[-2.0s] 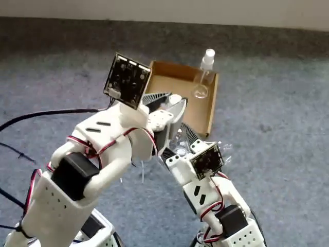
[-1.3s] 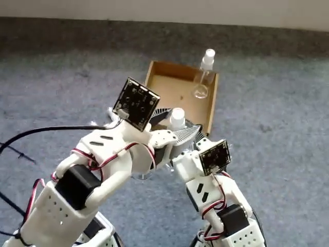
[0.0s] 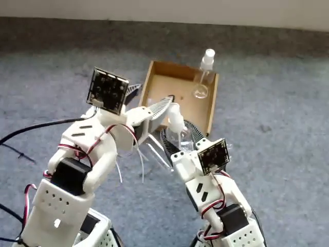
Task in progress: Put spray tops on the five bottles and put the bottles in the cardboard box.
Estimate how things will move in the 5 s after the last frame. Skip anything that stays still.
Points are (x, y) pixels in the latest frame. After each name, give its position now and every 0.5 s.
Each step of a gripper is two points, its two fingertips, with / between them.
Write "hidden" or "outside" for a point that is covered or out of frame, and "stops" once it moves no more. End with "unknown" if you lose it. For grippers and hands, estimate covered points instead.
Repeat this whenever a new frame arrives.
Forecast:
clear plastic bottle: (181, 144) (187, 140) (210, 115) (207, 97) (203, 94) (202, 91) (204, 93) (203, 97) (202, 97) (203, 99) (206, 100)
white spray top: (176, 118) (180, 115) (208, 92) (212, 72) (219, 67) (214, 61) (210, 66) (208, 71) (205, 73) (208, 75) (219, 78)
left gripper: (141, 85)/(174, 97) (139, 84)/(172, 96) (91, 101)/(123, 103) (96, 118)/(126, 118) (98, 120)/(126, 120) (98, 120)/(126, 120) (98, 120)/(126, 120) (101, 122)/(130, 123) (103, 123)/(132, 125) stops
right gripper: (162, 130)/(185, 120) (168, 127)/(190, 117) (196, 94)/(220, 88) (195, 80)/(220, 79) (197, 77)/(220, 80) (193, 70)/(217, 72) (192, 74)/(216, 73) (193, 79)/(214, 77) (192, 80)/(213, 78) (192, 81)/(215, 80) (197, 81)/(225, 81)

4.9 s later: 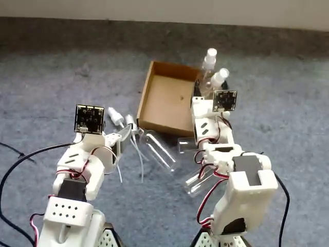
white spray top: (220, 78) (217, 79) (217, 78) (217, 75) (218, 75) (221, 77) (223, 78) (222, 76) (221, 72) (213, 71) hidden
right gripper: (197, 81)/(225, 81) (196, 80)/(225, 80) (196, 80)/(224, 77) (196, 79)/(225, 74) (196, 79)/(229, 73) (196, 80)/(232, 75) (196, 80)/(232, 75) (194, 82)/(230, 74) (194, 78)/(229, 68) (195, 70)/(231, 60) (196, 67)/(233, 57)

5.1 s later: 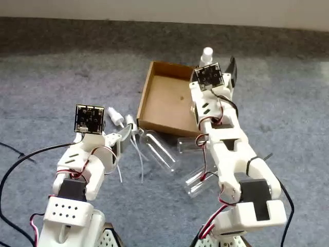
clear plastic bottle: (206, 178) (206, 178) (206, 178) (205, 179) (205, 180) (213, 182) (239, 183) hidden hidden hidden hidden
right gripper: (196, 67)/(233, 57) (203, 40)/(246, 35) (197, 107)/(234, 100) (194, 150)/(226, 144) (197, 158)/(226, 156) (208, 165)/(235, 168) (248, 156)/(275, 165) (269, 136)/(296, 145) (270, 132)/(298, 134) (269, 129)/(296, 131) (268, 115)/(294, 123)

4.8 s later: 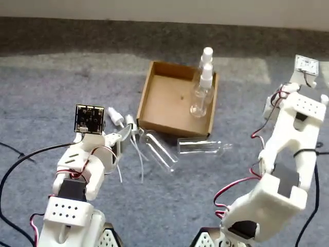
right gripper: (269, 118)/(295, 126) (268, 111)/(293, 119) (265, 122)/(290, 129) (262, 128)/(288, 133) (261, 121)/(289, 127) (266, 124)/(293, 122) (260, 145)/(285, 139) (259, 154)/(282, 146) (261, 154)/(283, 147) (259, 154)/(281, 146) (258, 154)/(279, 146)

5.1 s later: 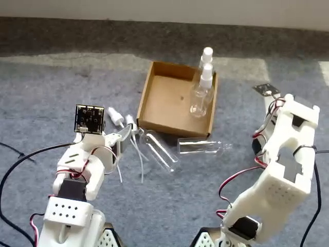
clear plastic bottle: hidden hidden (217, 107) (207, 117) (191, 133) (182, 143) (179, 149) (176, 153) stops
white spray top: (105, 147) (105, 147) (105, 147) (105, 147) (105, 147) (105, 147) (104, 147) (102, 147) (90, 138) (105, 103) (139, 85)
left gripper: (103, 123)/(132, 125) (110, 127)/(136, 132) (116, 130)/(141, 139) (104, 128)/(131, 134) (79, 121)/(112, 121) (71, 123)/(104, 119) (74, 131)/(104, 125) (79, 136)/(102, 130) (79, 121)/(91, 118) (94, 83)/(107, 82) (129, 69)/(148, 72)
right gripper: (258, 154)/(279, 146) (238, 126)/(261, 121) (218, 97)/(243, 96) (198, 99)/(222, 96) (177, 120)/(200, 113) (167, 133)/(188, 124) (163, 141)/(185, 131) (161, 147)/(181, 137) stops

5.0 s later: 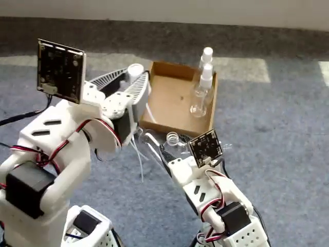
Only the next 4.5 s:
clear plastic bottle: (176, 151) (176, 151) (176, 151) (176, 151) (179, 145) (180, 145) (203, 114) (218, 115) (213, 113) (205, 115)
white spray top: (139, 85) (164, 86) (164, 95) (165, 103) (170, 112) (169, 116) (205, 92) (231, 89) (223, 87) (213, 88)
left gripper: (129, 69)/(148, 72) (156, 69)/(174, 75) (158, 79)/(175, 84) (159, 89)/(176, 94) (164, 101)/(181, 107) (167, 112)/(193, 125) (121, 96)/(161, 114) (109, 104)/(144, 112) (100, 111)/(132, 113) (97, 114)/(127, 114)
right gripper: (160, 145)/(180, 135) (160, 145)/(180, 135) (160, 145)/(180, 135) (160, 145)/(180, 135) (159, 137)/(179, 125) (162, 136)/(183, 124) (187, 98)/(215, 93) (211, 90)/(241, 89) (205, 90)/(231, 91) (197, 95)/(220, 94)

